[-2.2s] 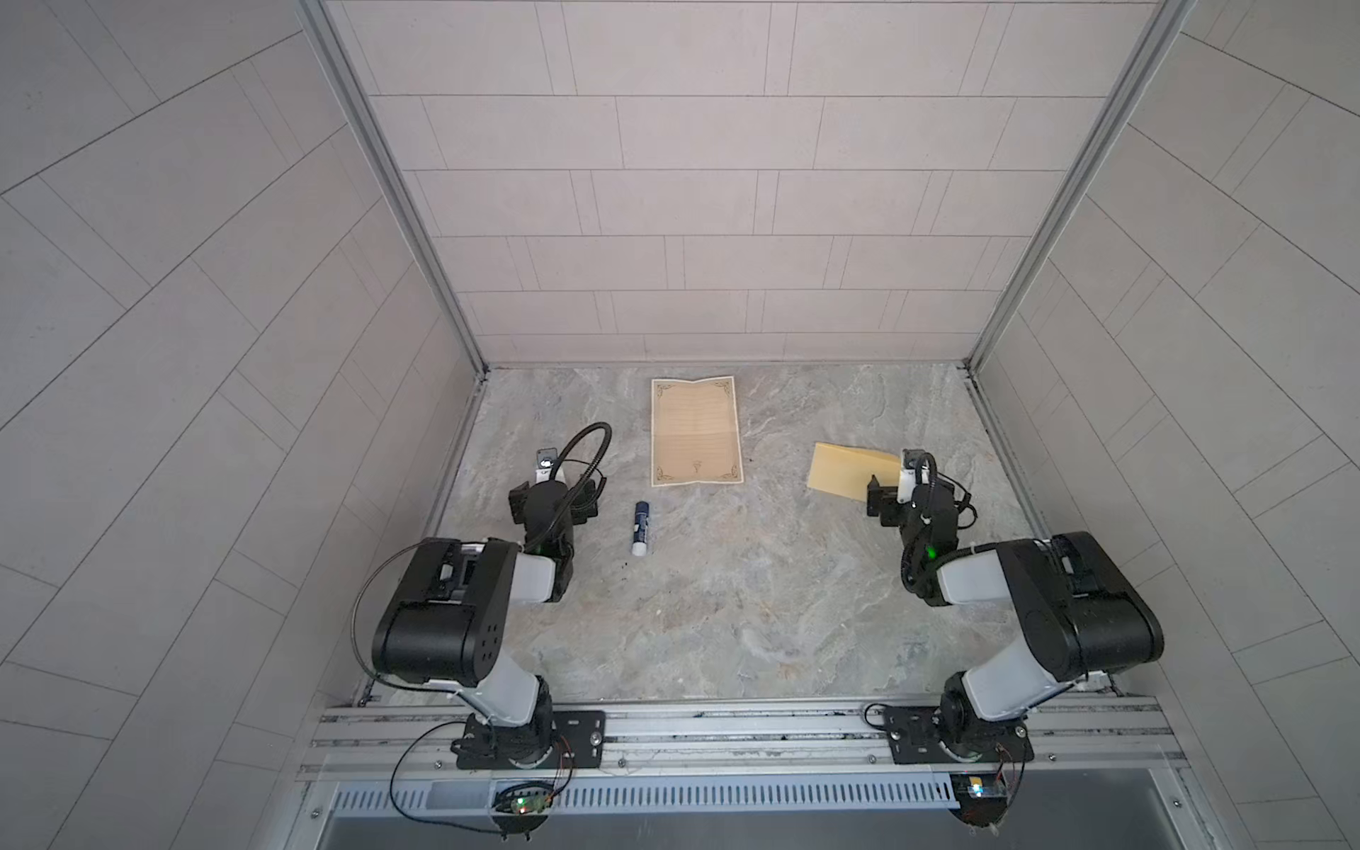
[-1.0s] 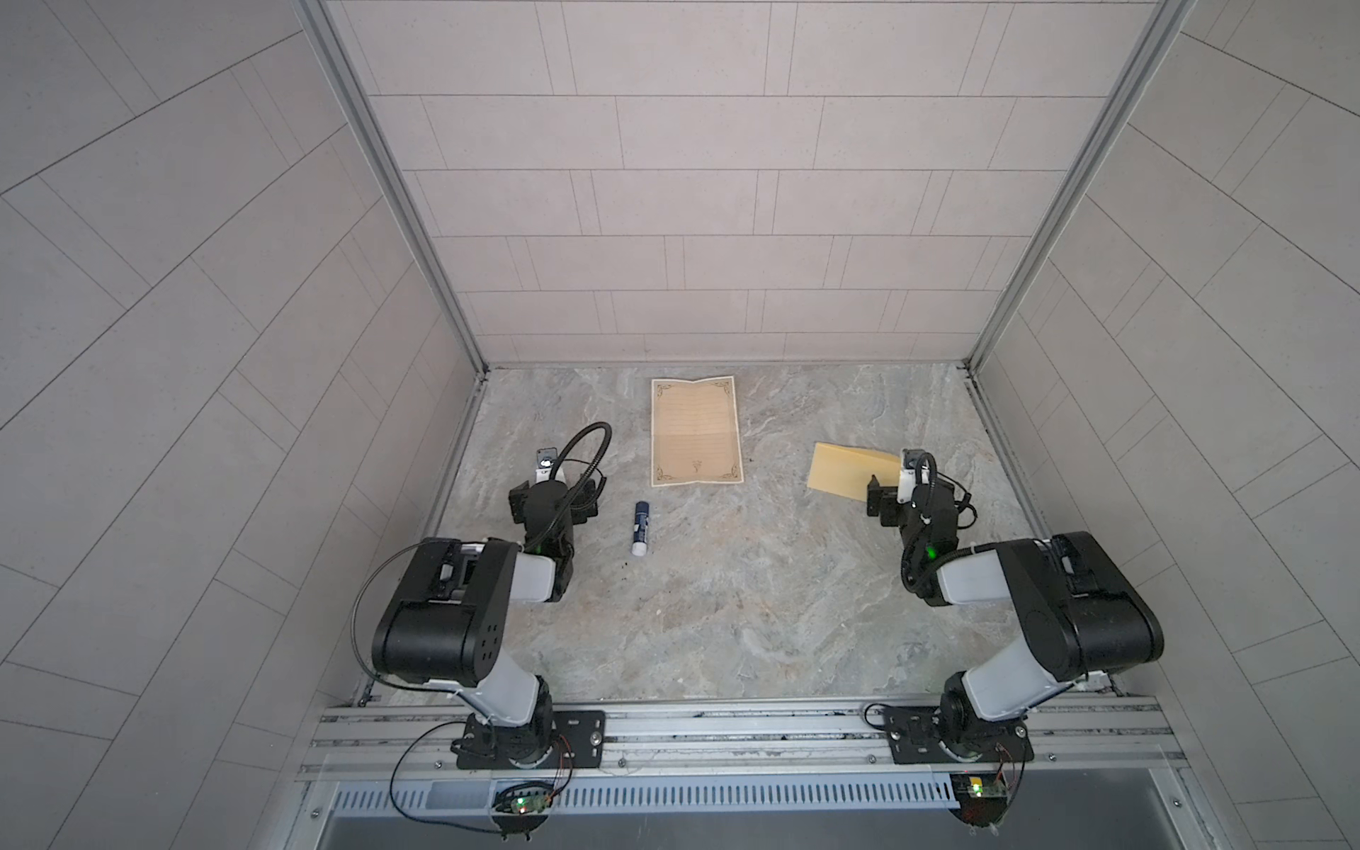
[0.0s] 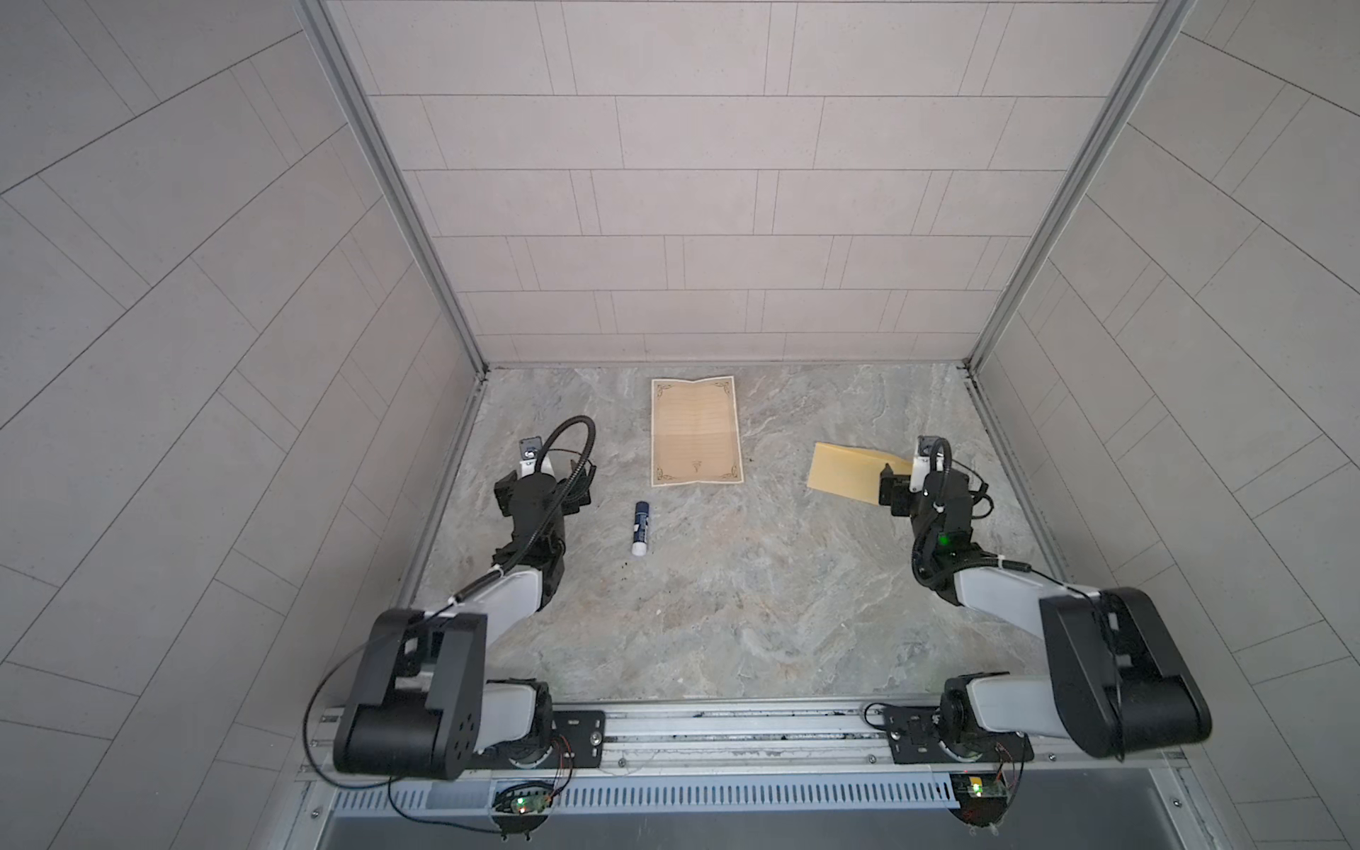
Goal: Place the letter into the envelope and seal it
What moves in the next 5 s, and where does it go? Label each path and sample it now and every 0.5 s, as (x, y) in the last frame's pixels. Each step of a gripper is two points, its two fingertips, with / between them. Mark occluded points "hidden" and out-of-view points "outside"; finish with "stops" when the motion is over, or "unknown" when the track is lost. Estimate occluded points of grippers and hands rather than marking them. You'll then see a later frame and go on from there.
left gripper: (521, 489)/(584, 478) (575, 476)/(608, 476) (629, 464)/(631, 474) (663, 482)/(657, 492) (691, 507)/(685, 514) (695, 512)/(688, 518) stops
right gripper: (943, 489)/(884, 480) (840, 452)/(811, 451) (737, 415)/(737, 422) (714, 399)/(720, 407) (712, 389)/(717, 395) (715, 390)/(717, 394) (720, 401)/(722, 405) (727, 412)/(730, 417) (739, 423)/(744, 429) (728, 410)/(733, 419) (716, 398)/(722, 408)

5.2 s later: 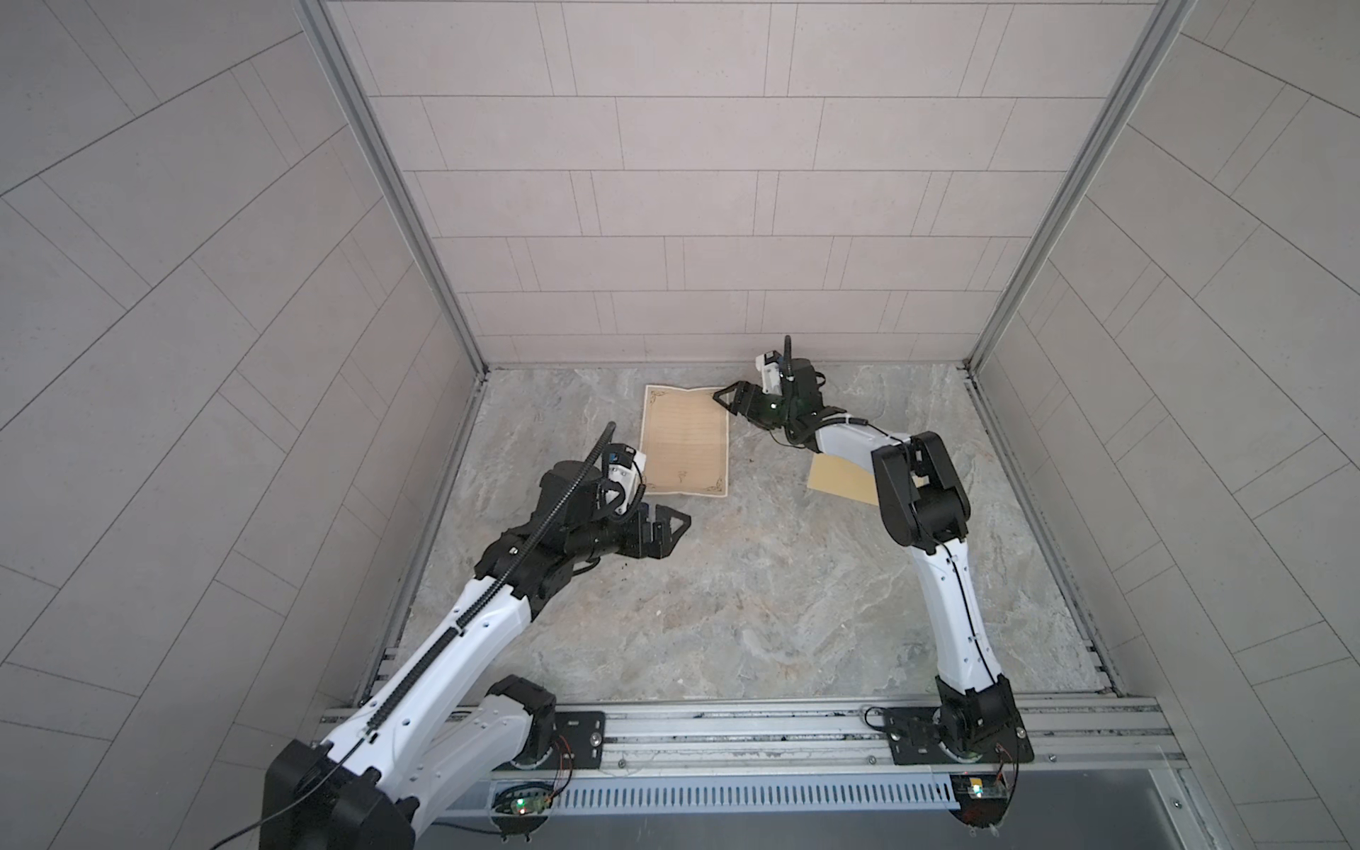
tan and cream letter: (684, 440) (684, 440) (684, 440) (705, 412) (725, 384) (750, 375) (775, 432) (779, 517) (777, 539) (774, 550) (765, 531)
left gripper: (691, 518)/(686, 525) (691, 518)/(686, 525) (691, 518)/(686, 525) (691, 514)/(686, 522) (691, 510)/(685, 518) (683, 482)/(689, 496) (660, 431)/(703, 465) (684, 446)/(718, 498) (701, 474)/(725, 515) (718, 501)/(727, 519) (710, 504)/(713, 510)
right gripper: (712, 393)/(718, 404) (703, 391)/(710, 399) (699, 395)/(703, 399) (719, 367)/(722, 372) (738, 340)/(741, 344) (759, 331)/(762, 335) (779, 391)/(781, 395) (772, 478)/(774, 482) (764, 498)/(764, 502) (757, 510)/(759, 514) (770, 501)/(770, 506)

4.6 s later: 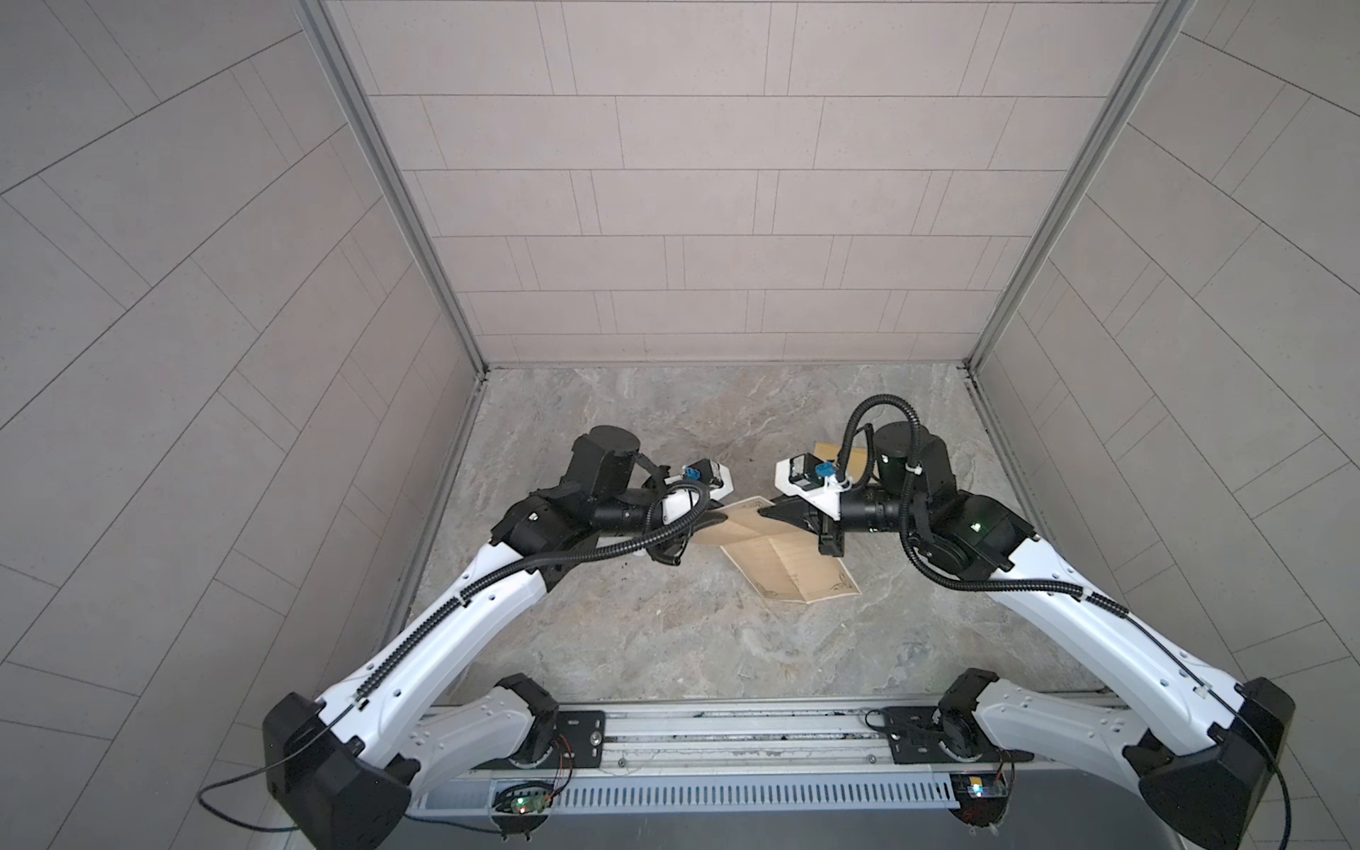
tan and cream letter: (773, 548) (763, 527) (757, 516) (757, 503) (761, 508) (760, 536) (757, 550) (760, 541) (757, 535) stops
left gripper: (720, 506)/(727, 516) (708, 504)/(710, 508) (697, 497)/(699, 501) (699, 496)/(705, 516) (703, 490)/(717, 553) (720, 485)/(740, 537) (738, 509)/(752, 534) (750, 523)/(754, 528) (748, 522)/(753, 527) (745, 518)/(751, 529) (742, 511)/(752, 535)
right gripper: (757, 510)/(759, 514) (773, 499)/(773, 504) (786, 504)/(788, 508) (787, 487)/(789, 491) (787, 483)/(789, 487) (781, 504)/(783, 508) (775, 516)/(775, 522) (781, 511)/(777, 523) (797, 492)/(782, 522) stops

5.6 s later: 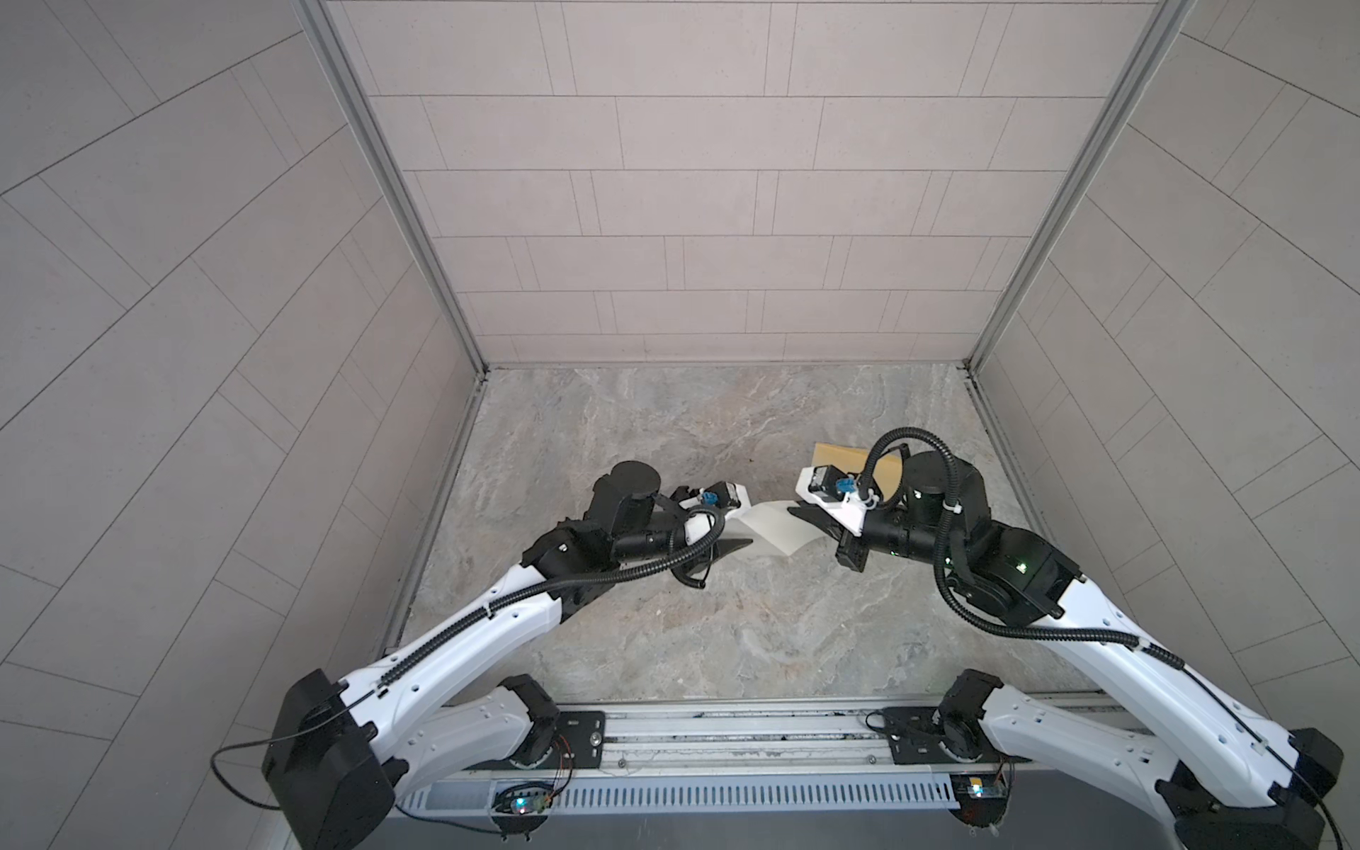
tan and cream letter: (773, 527) (768, 523) (772, 498) (756, 505) (754, 525) (751, 527) (755, 524) (755, 518) (748, 499) (739, 485) (732, 479)
left gripper: (739, 504)/(754, 542) (744, 523)/(748, 527) (746, 522)/(750, 527) (744, 511)/(755, 521) (750, 518)/(757, 523) (731, 492)/(748, 542) (737, 502)/(752, 542) (744, 517)/(748, 521) (734, 492)/(738, 497) (726, 477)/(729, 483) (720, 470)/(722, 476)
right gripper: (797, 497)/(786, 508) (800, 494)/(791, 504) (815, 475)/(794, 515) (798, 490)/(781, 529) (776, 512)/(769, 521) (776, 517)/(773, 526) (771, 514)/(769, 536) (777, 505)/(770, 532) (806, 475)/(786, 504) (841, 462)/(808, 472) (864, 445)/(830, 450)

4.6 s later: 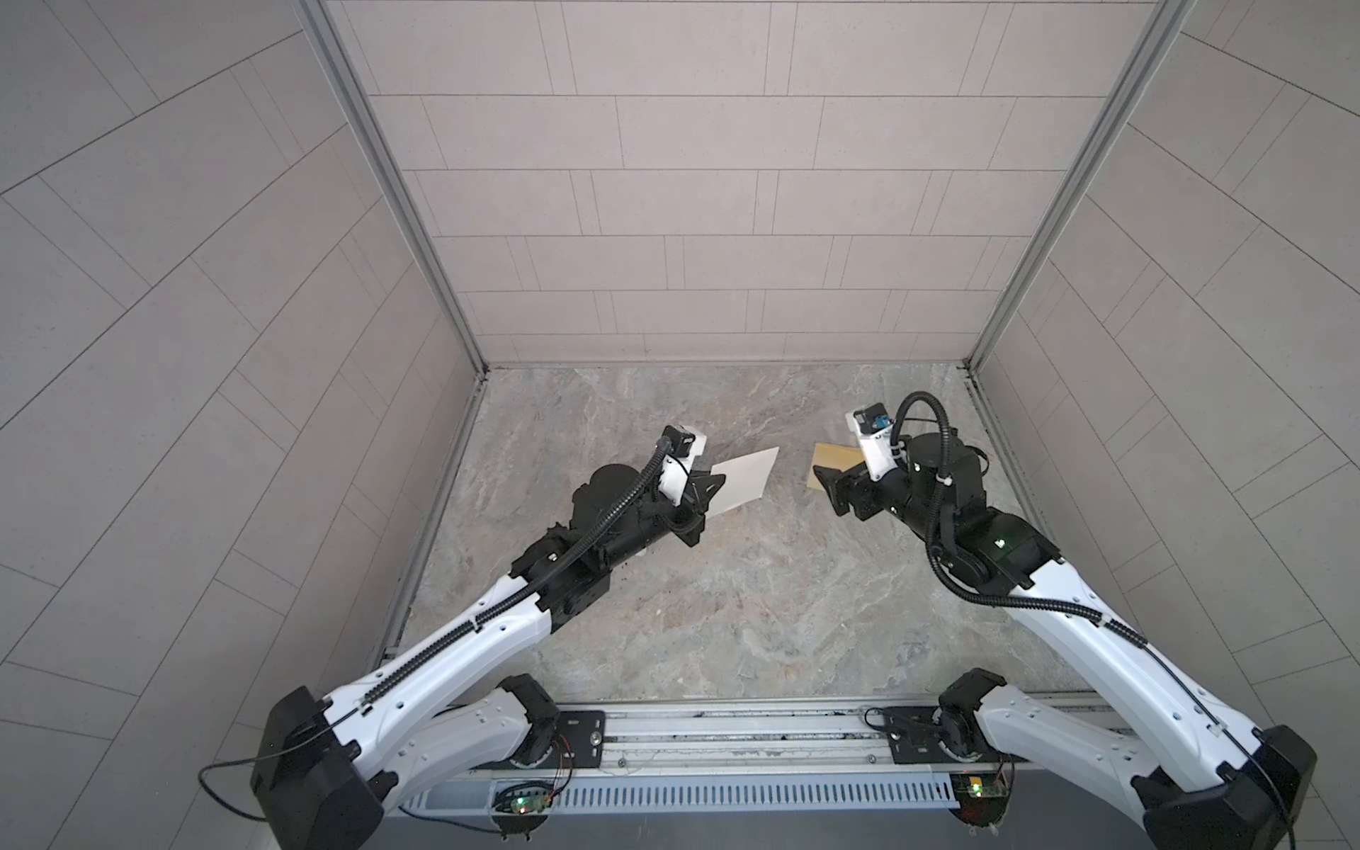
tan and cream letter: (737, 482) (731, 477) (724, 472) (715, 466) stops
yellow-brown envelope: (867, 478) (867, 478) (867, 478) (867, 478) (867, 478) (867, 478) (867, 476) (834, 479) (800, 482) (767, 484) (763, 488)
left gripper: (725, 474)/(727, 480) (718, 469)/(720, 475) (711, 462)/(712, 469) (703, 456)/(703, 462) stops
right gripper: (848, 459)/(812, 465) (864, 444)/(832, 448) (856, 447)/(828, 444) (850, 460)/(824, 443) (855, 474)/(828, 450) (856, 474)/(832, 455) (856, 472)/(837, 459) (838, 473)/(824, 466) (820, 475)/(810, 473) (801, 476)/(797, 480) (797, 476)/(793, 480)

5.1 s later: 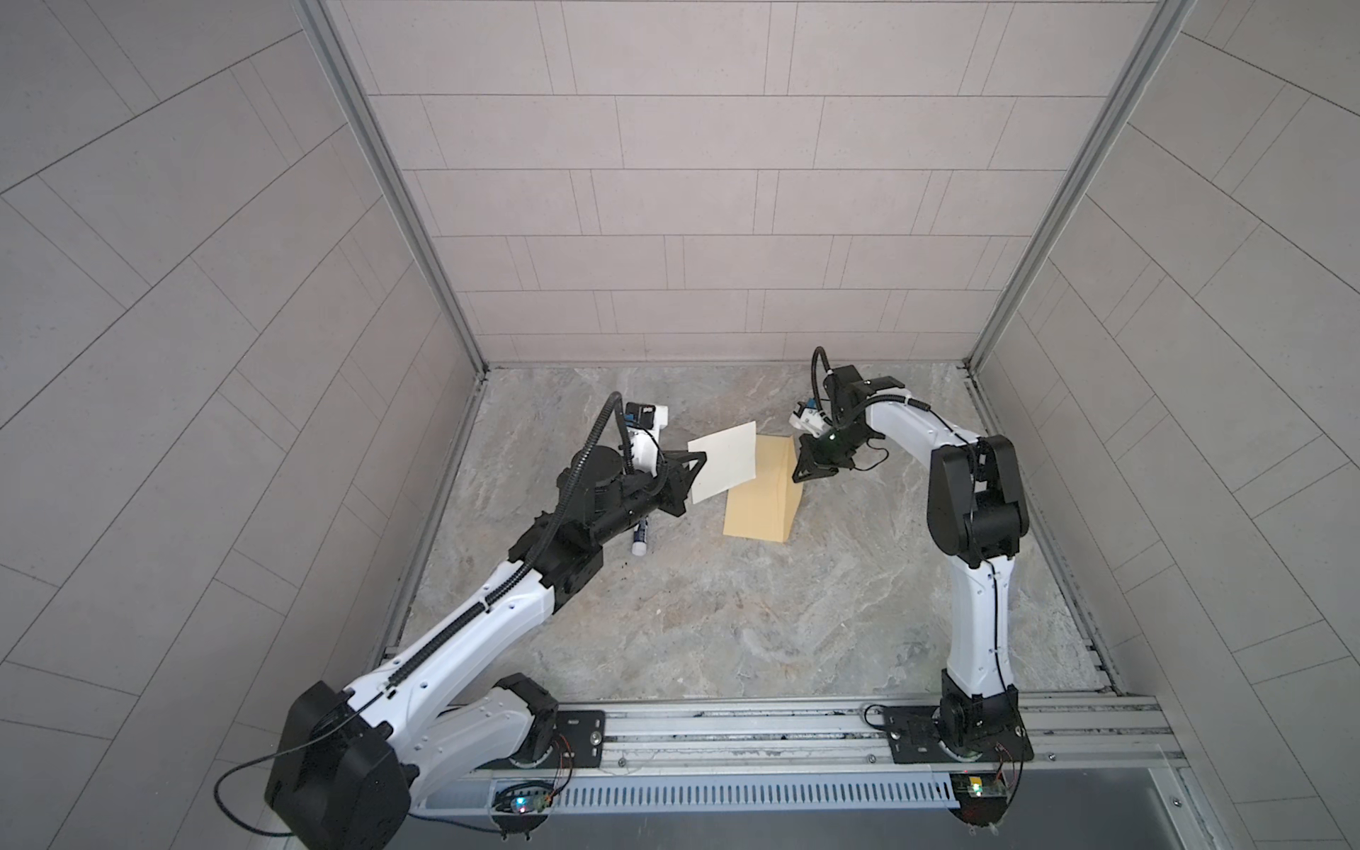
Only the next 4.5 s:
tan and cream letter: (720, 461) (720, 459) (718, 453) (711, 433) (704, 410) (705, 406) (707, 404) (710, 404) (726, 407) (760, 416)
left gripper: (706, 450)/(708, 457) (706, 449)/(708, 455) (703, 446)/(705, 450) (692, 430)/(695, 435) (679, 411)/(683, 416) (680, 408)/(684, 412) (680, 406)/(684, 410) (682, 406)/(686, 410) (690, 416)/(694, 423) (697, 432)/(702, 441)
right gripper: (797, 476)/(793, 480) (789, 473)/(786, 479) (788, 455)/(790, 462) (774, 434)/(778, 441) (752, 420)/(756, 428) (746, 399)/(750, 413) (736, 405)/(740, 414) (725, 398)/(730, 404) (735, 397)/(738, 404) (762, 402)/(764, 407)

